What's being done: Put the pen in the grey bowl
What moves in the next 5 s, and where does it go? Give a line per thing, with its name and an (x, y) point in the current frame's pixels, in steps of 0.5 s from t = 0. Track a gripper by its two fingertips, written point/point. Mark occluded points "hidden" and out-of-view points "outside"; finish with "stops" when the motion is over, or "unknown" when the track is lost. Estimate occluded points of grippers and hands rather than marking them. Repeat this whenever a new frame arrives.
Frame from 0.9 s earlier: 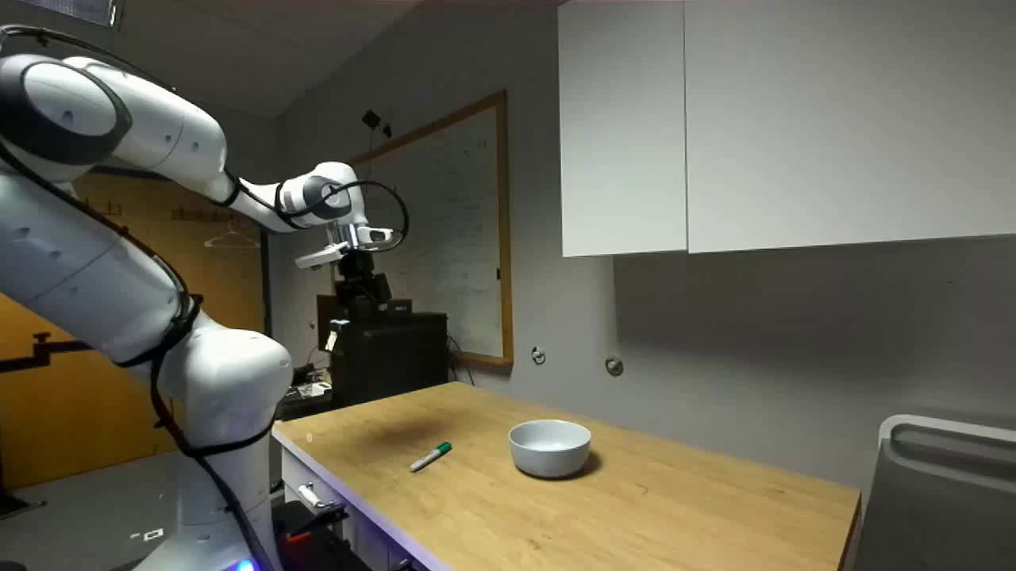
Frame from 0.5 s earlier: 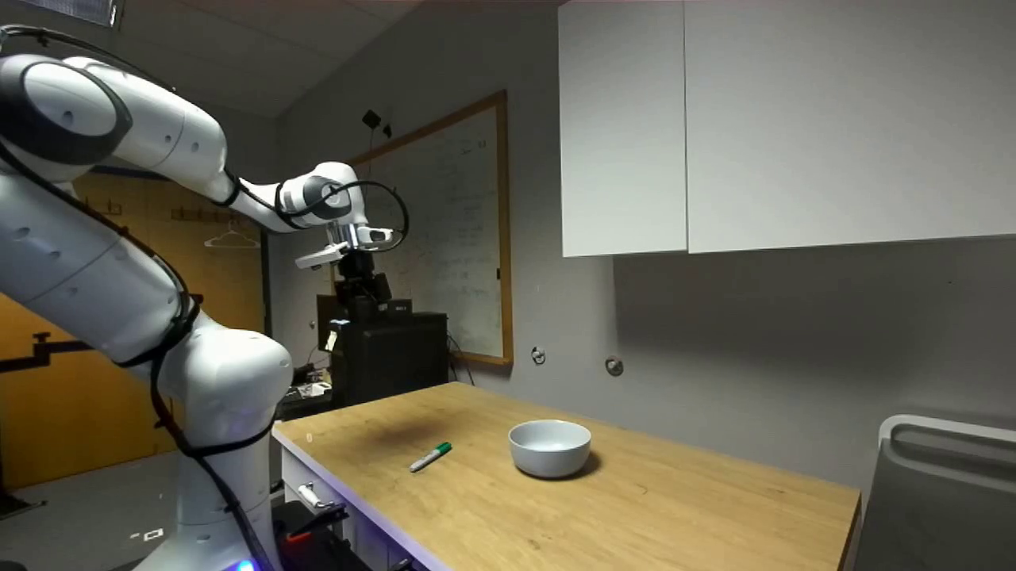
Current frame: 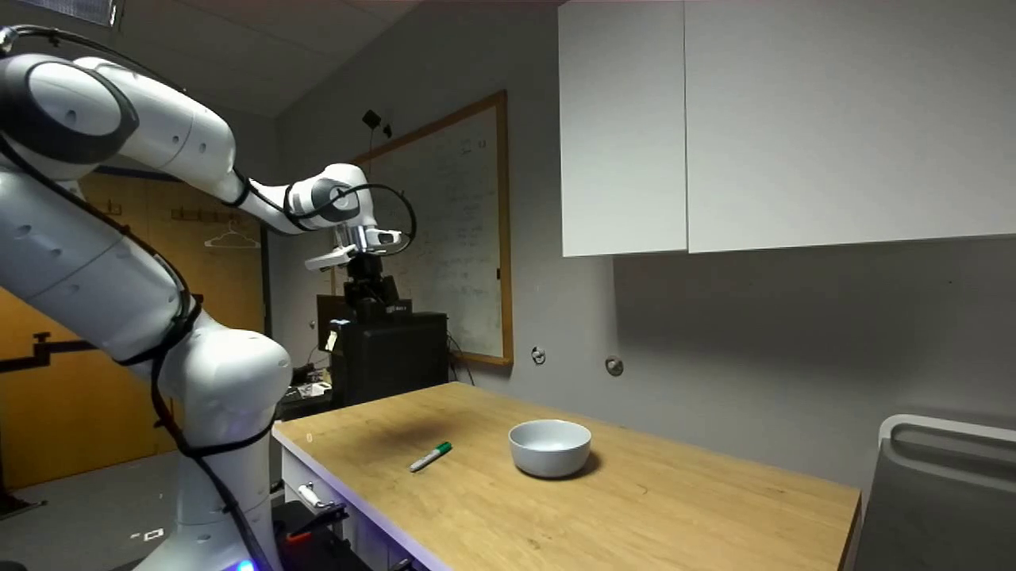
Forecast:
marker pen with green cap: (430, 457) (430, 457) (430, 457) (430, 457) (430, 457) (430, 457) (430, 457) (428, 452) (449, 398) (470, 345) (517, 320)
gripper: (390, 321)/(366, 323) (421, 342)/(398, 338) (430, 377)/(407, 367) (433, 411)/(411, 400) (427, 444)/(404, 431) (431, 456)/(407, 444) (435, 465)/(414, 454) (431, 457)/(424, 453) (442, 423)/(437, 421) (470, 345)/(466, 345) (520, 319)/(515, 318)

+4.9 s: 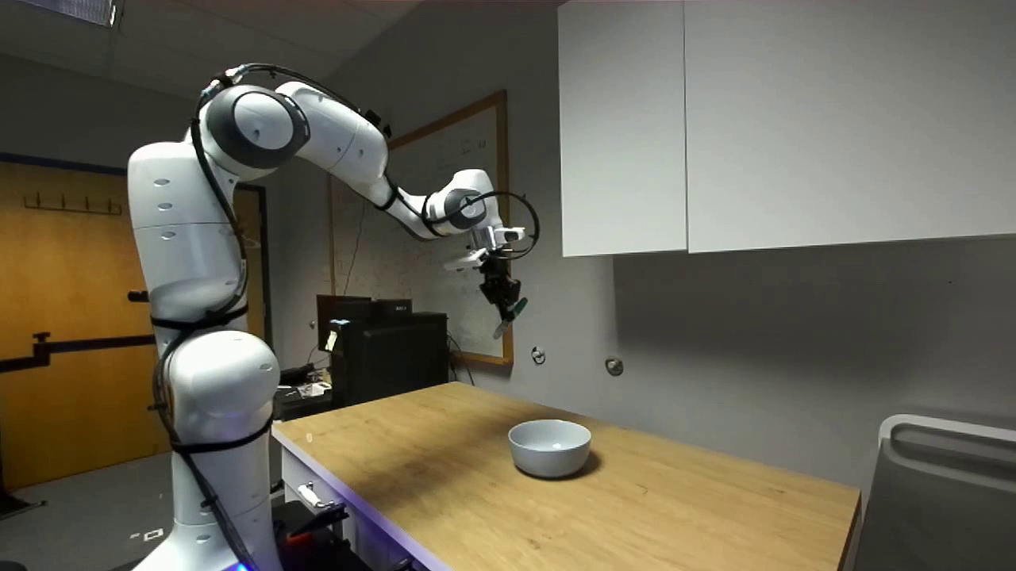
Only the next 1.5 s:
marker pen with green cap: (511, 317) (555, 337) (564, 365) (565, 392)
gripper: (512, 318)/(508, 318) (557, 337)/(552, 337) (564, 365)/(560, 363) (566, 393)/(563, 391)

